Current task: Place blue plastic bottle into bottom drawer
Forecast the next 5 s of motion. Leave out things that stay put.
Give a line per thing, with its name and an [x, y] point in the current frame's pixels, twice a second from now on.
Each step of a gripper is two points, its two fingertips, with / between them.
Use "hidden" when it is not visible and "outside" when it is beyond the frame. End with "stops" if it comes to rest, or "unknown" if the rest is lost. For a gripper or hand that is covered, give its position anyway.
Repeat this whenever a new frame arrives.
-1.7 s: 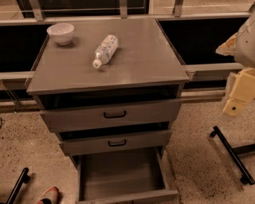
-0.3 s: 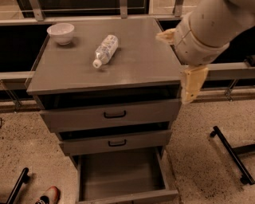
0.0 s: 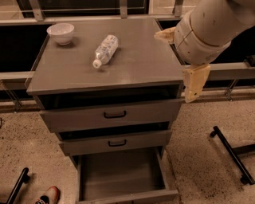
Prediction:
robot gripper with yellow fingers: [155, 36]/[187, 101] [136, 37]/[179, 90] [124, 39]/[173, 82] [117, 40]/[169, 75] [110, 42]/[163, 68] [103, 43]/[156, 60] [96, 45]/[149, 53] [93, 48]/[144, 49] [95, 50]/[143, 47] [93, 51]/[138, 46] [88, 49]/[130, 44]

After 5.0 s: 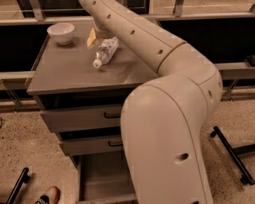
clear plastic bottle with blue label: [106, 51] [105, 51] [104, 52] [109, 51] [123, 45] [121, 46] [123, 46] [124, 48] [116, 55] [118, 64] [120, 85]
robot gripper with yellow fingers: [88, 49]/[130, 44] [91, 50]/[124, 47] [94, 52]/[118, 50] [101, 50]/[120, 51] [115, 42]/[135, 47] [112, 43]/[132, 48] [114, 42]/[134, 49] [115, 42]/[135, 52] [109, 47]/[127, 61] [113, 56]/[129, 70] [118, 77]/[130, 92]

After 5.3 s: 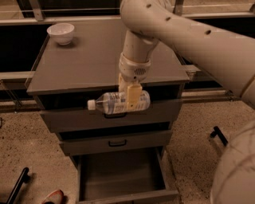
clear plastic bottle with blue label: [121, 102] [122, 106] [124, 117] [125, 140] [126, 145] [132, 155] [137, 165] [140, 176] [138, 175] [129, 175] [119, 175]
robot gripper with yellow fingers: [122, 95]/[131, 110] [123, 99]/[132, 114] [126, 110]/[133, 126] [126, 132]/[134, 150] [127, 138]/[134, 155] [132, 149]/[138, 166] [137, 159]/[143, 176] [140, 169]/[144, 186] [138, 169]/[142, 186] [128, 168]/[133, 185] [119, 168]/[124, 184]

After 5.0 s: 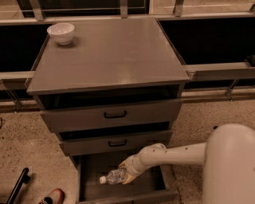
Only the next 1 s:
robot gripper with yellow fingers: [119, 168]/[124, 184] [116, 171]/[119, 186] [114, 169]/[116, 184]

